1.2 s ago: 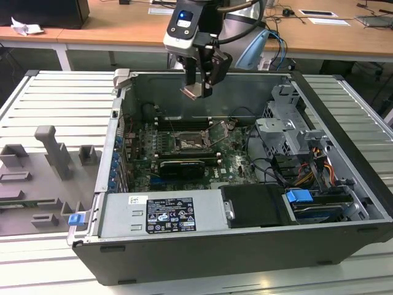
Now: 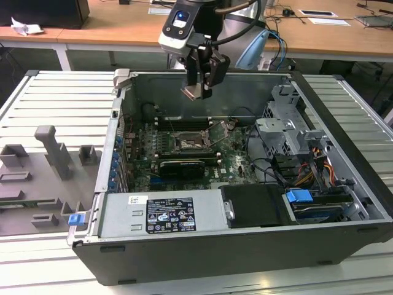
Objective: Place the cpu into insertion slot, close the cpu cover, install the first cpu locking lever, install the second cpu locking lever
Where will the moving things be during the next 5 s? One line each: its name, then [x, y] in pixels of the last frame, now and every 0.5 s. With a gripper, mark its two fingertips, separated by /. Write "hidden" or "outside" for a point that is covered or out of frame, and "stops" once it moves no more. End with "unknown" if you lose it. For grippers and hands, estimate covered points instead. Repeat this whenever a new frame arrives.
silver square CPU chip: [196, 91] [196, 91] [196, 92] [196, 92] [196, 93] [196, 93] [197, 93] [197, 94] [198, 95] [198, 98] [198, 99]
gripper: [205, 100]/[193, 89] [205, 100]/[194, 89] [205, 101]/[194, 89] [204, 101]/[195, 89] [204, 102]/[196, 90] [204, 102]/[196, 90] [204, 103]/[197, 90] [203, 103]/[198, 91] [203, 105]/[198, 92] [202, 108]/[198, 95] [202, 109]/[198, 96]

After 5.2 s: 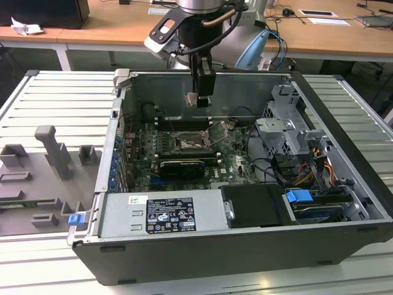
silver square CPU chip: [198, 100] [198, 101] [197, 104] [197, 106] [197, 108] [197, 110] [198, 113] [197, 116] [197, 119] stops
gripper: [202, 110]/[198, 97] [202, 111]/[198, 98] [202, 113]/[198, 100] [201, 114]/[198, 101] [200, 118]/[197, 105] [202, 119]/[198, 106] [201, 122]/[198, 109] [201, 126]/[197, 113] [200, 129]/[198, 116] stops

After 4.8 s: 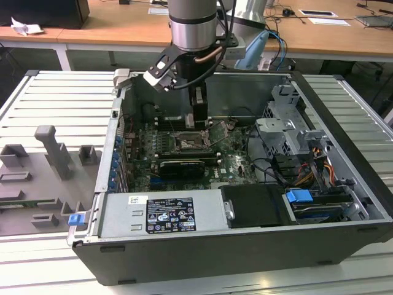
gripper: [200, 130]/[198, 117] [200, 131]/[198, 118] [200, 133]/[198, 120] [200, 133]/[198, 120] [200, 134]/[198, 121] [200, 135]/[198, 122] [199, 136]/[197, 123] stops

